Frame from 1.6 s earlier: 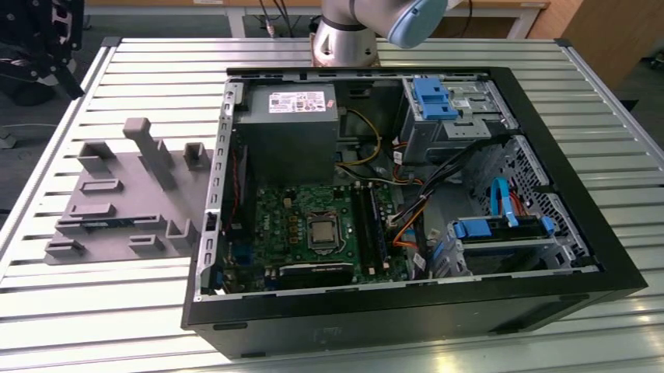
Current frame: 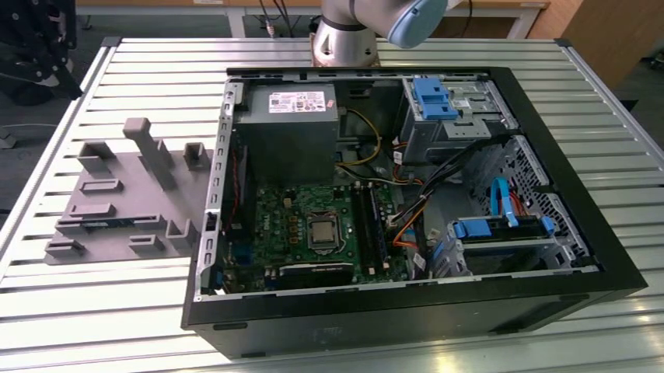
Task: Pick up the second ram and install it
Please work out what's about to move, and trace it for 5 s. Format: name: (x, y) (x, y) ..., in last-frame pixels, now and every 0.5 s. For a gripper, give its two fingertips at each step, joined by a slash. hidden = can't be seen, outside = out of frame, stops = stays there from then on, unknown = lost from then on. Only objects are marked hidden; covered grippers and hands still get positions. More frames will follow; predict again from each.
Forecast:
gripper: (77, 110)/(76, 111) (75, 111)/(75, 112) (73, 112)/(72, 113) (73, 112)/(72, 113) (72, 112)/(72, 113) (72, 112)/(72, 113) (72, 113)/(72, 113) (72, 113)/(72, 113) (71, 113)/(71, 113) (65, 114)/(64, 114) (65, 112)/(63, 116)

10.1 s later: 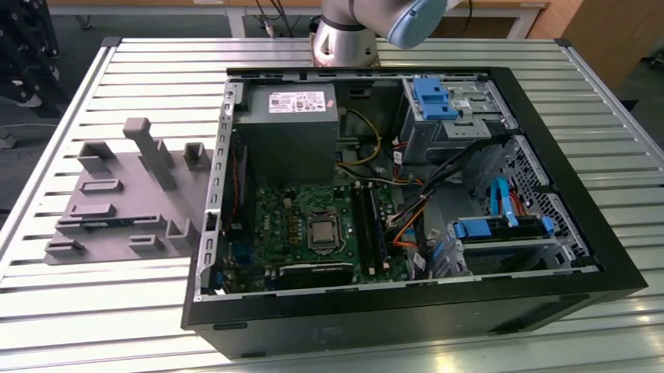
gripper: (66, 117)/(59, 131) (67, 117)/(59, 131) (68, 118)/(60, 132) (69, 121)/(61, 135) (70, 122)/(62, 136) (70, 123)/(62, 137) (72, 128)/(65, 142) (75, 135)/(68, 149) stops

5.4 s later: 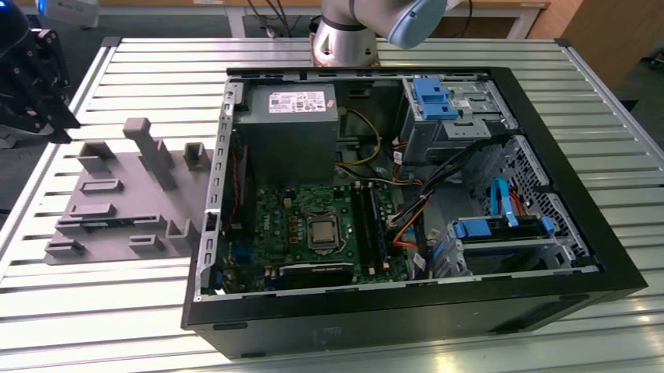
gripper: (75, 139)/(68, 153) (78, 145)/(71, 159) (81, 151)/(74, 165) (82, 153)/(75, 167) (82, 153)/(75, 167) (81, 154)/(74, 168) (82, 157)/(75, 170) (84, 162)/(77, 176) (86, 168)/(79, 182) stops

